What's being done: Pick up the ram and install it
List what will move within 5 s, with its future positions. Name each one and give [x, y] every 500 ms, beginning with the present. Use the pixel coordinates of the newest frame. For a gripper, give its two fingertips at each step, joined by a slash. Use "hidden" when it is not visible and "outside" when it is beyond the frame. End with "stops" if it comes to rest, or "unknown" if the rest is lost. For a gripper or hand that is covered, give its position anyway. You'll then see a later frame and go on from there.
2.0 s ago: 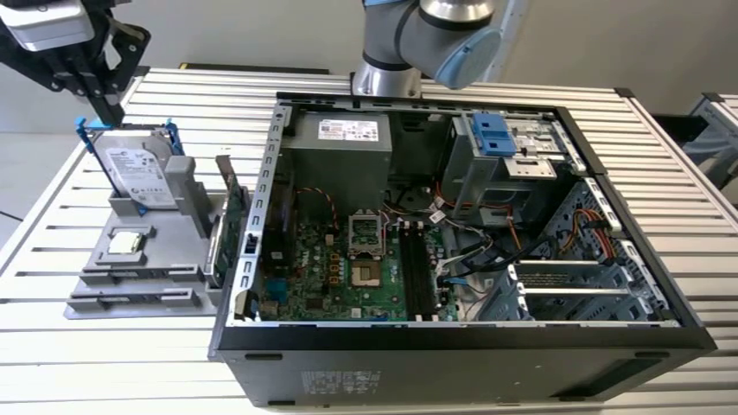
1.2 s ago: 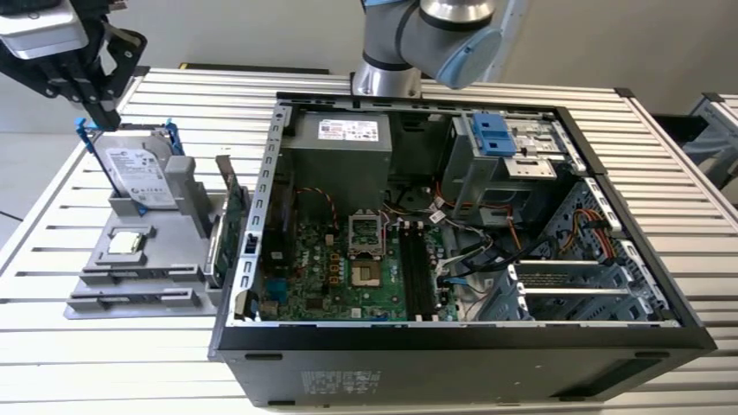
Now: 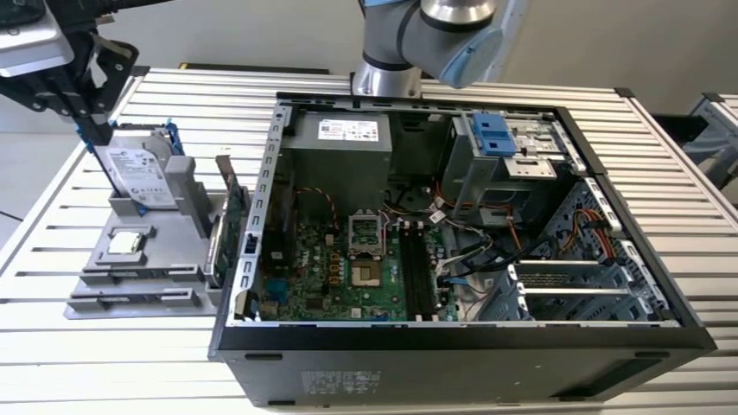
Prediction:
gripper: [104, 137]/[104, 137] [100, 143]/[100, 143] [93, 149]/[93, 149] [88, 155]/[88, 155] [83, 160]/[83, 160] [77, 166]/[77, 166] [73, 169]/[73, 169] stops

